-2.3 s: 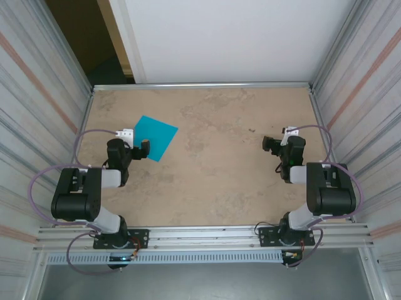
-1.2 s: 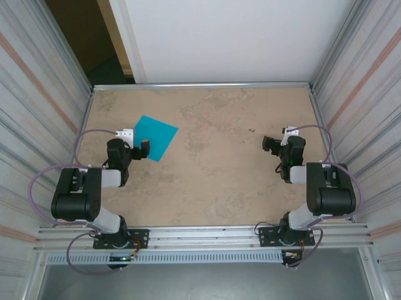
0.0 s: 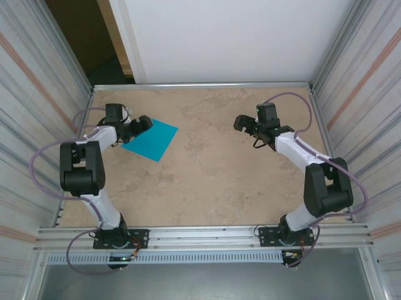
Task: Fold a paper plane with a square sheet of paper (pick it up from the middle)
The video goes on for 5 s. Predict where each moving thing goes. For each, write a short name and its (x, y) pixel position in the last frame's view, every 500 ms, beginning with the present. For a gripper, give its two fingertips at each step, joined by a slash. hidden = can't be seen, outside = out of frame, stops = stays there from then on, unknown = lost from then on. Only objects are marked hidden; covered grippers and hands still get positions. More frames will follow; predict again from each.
turquoise square paper sheet: (150, 137) (150, 137) (169, 146) (187, 154) (194, 157) (209, 156) (219, 156) (219, 156) (209, 163) stops
robot's left gripper: (136, 134)/(151, 125) (138, 142)/(152, 131) (170, 155)/(181, 142) (172, 156)/(182, 142) (163, 155)/(174, 141) (160, 149)/(174, 137) (170, 146)/(185, 136) (169, 147)/(184, 137) (163, 145)/(178, 135) (176, 152)/(191, 145) (189, 158)/(199, 154)
robot's right gripper: (239, 123)/(258, 129) (235, 126)/(254, 133) (220, 136)/(237, 143) (198, 154)/(207, 157) (191, 167)/(199, 168) (207, 172)/(217, 172) (219, 150)/(230, 153) (211, 135)/(222, 139) (194, 147)/(204, 147) (221, 142)/(230, 147) (225, 160)/(231, 162)

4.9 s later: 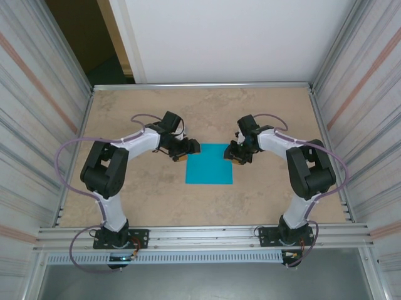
turquoise square paper sheet: (209, 163) (209, 163) (209, 162) (206, 160) (202, 158) (201, 159) (199, 157) (199, 143) (201, 121) (200, 119) (199, 118)
robot's left gripper: (188, 158)/(199, 153) (190, 159)/(200, 155) (189, 162)/(201, 157) (189, 162)/(202, 154) (188, 161)/(202, 154) (187, 163)/(202, 158) (189, 162)/(196, 160) (194, 140)/(197, 138) (200, 125)/(202, 124) (197, 121)/(199, 120) (197, 122)/(198, 120)
robot's right gripper: (225, 159)/(231, 161) (225, 162)/(231, 164) (225, 162)/(231, 164) (218, 160)/(224, 162) (208, 159)/(215, 161) (205, 158)/(211, 161) (210, 157)/(217, 161) (221, 133)/(229, 140) (216, 113)/(223, 122) (207, 114)/(211, 122) (211, 112)/(215, 119)

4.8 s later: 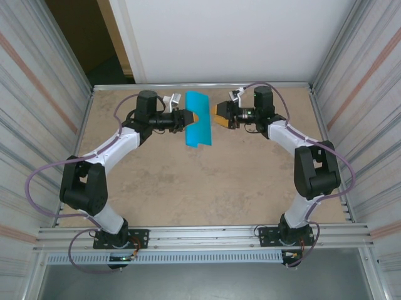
turquoise square paper sheet: (198, 119) (199, 118) (202, 120) (203, 122) (208, 123) (223, 124) (206, 138) (202, 145) stops
robot's left gripper: (197, 122)/(198, 120) (198, 121)/(199, 119) (197, 124)/(199, 122) (196, 127)/(198, 125) (178, 138)/(188, 128) (173, 138)/(184, 127) (174, 145)/(186, 134) (183, 151)/(195, 142) (189, 150)/(200, 145) stops
robot's right gripper: (210, 112)/(214, 119) (205, 114)/(210, 121) (209, 109)/(211, 114) (213, 114)/(213, 114) (220, 114)/(220, 114) (225, 119)/(225, 120) (203, 129)/(204, 129) (204, 136)/(204, 136) (205, 138)/(205, 138) (206, 137)/(206, 137) (205, 138)/(208, 140)

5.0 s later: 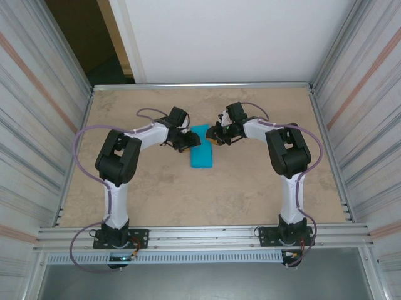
robot's left gripper: (191, 148)/(199, 145) (191, 149)/(199, 146) (191, 150)/(199, 148) (191, 150)/(200, 149) (191, 152)/(200, 151) (190, 152)/(200, 151) (190, 152)/(200, 151) (190, 152)/(200, 151) (190, 152)/(200, 151) (191, 148)/(202, 147) (198, 138)/(203, 136)
robot's right gripper: (205, 138)/(208, 140) (217, 135)/(225, 140) (221, 140)/(228, 145) (221, 140)/(228, 145) (219, 139)/(226, 144) (216, 142)/(223, 146) (212, 144)/(216, 147) (209, 147)/(209, 147) (207, 150)/(207, 150) stops

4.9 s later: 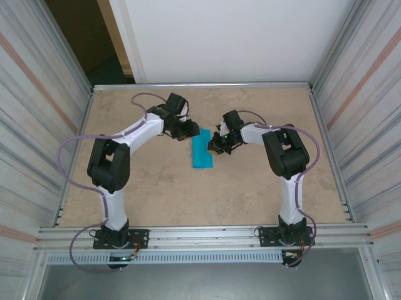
robot's left gripper: (192, 137)/(198, 135) (203, 149)/(206, 148) (202, 153)/(204, 152) (191, 154)/(193, 154) (194, 147)/(196, 146) (199, 148)/(201, 147) (183, 139)/(185, 138) (200, 140)/(202, 139) (196, 137)/(198, 136) (180, 124)/(182, 123) (198, 143)/(200, 142)

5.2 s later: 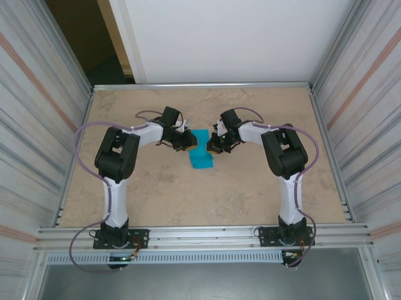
robot's left gripper: (196, 147)/(198, 146) (186, 144)/(187, 143) (198, 146)/(199, 145) (197, 159)/(198, 159) (185, 165)/(186, 165) (199, 158)/(201, 158) (191, 171)/(192, 171) (189, 161)/(192, 160) (197, 147)/(201, 145) (199, 145)/(203, 143) (197, 148)/(201, 146)
robot's right gripper: (208, 153)/(209, 153) (208, 153)/(209, 153) (208, 153)/(209, 153) (208, 153)/(209, 153) (208, 153)/(209, 153) (208, 153)/(209, 153) (208, 153)/(209, 153) (209, 153)/(210, 153) (217, 149)/(226, 155) (219, 152)/(228, 158) (216, 156)/(224, 162)

